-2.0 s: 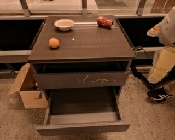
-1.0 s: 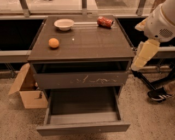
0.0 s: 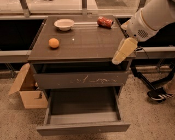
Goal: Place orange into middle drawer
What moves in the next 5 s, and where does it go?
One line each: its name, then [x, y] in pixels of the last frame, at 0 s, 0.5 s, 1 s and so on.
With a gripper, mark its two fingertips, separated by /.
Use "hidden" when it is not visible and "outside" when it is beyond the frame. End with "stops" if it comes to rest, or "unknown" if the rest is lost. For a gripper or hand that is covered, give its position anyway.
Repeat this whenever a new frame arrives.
robot gripper: [115, 63]/[121, 27] [107, 57]/[115, 24] [97, 52]/[107, 23] [90, 49]/[102, 24] [86, 49]/[99, 24] [80, 47]/[93, 24] [73, 46]/[86, 25] [69, 46]/[82, 25] [62, 47]/[72, 27] [57, 48]/[67, 28] [53, 48]/[61, 31]

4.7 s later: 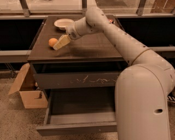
orange: [54, 43] [53, 43] [52, 43] [52, 43] [52, 40] [51, 39] [49, 42] [49, 51] [56, 73] [59, 79] [65, 90]
robot gripper: [55, 48]/[65, 28] [52, 48]/[59, 33] [48, 48]/[53, 37] [46, 47]/[49, 40] [46, 43]/[50, 36] [46, 43]/[50, 35] [43, 46]/[47, 38] [43, 55]/[47, 46] [50, 77]/[55, 68] [54, 83]/[58, 74] [60, 94]/[64, 86]

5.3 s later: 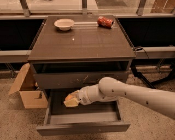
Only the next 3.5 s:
orange: [70, 100] [72, 104] [74, 107] [78, 106] [82, 105] [83, 105] [97, 113] [97, 108]
robot gripper: [65, 103]/[69, 96] [67, 108]/[72, 101] [69, 110]/[73, 103] [73, 109]/[77, 103] [77, 108]/[81, 102] [77, 108]/[82, 101] [75, 114]/[89, 96] [75, 114]/[89, 96]

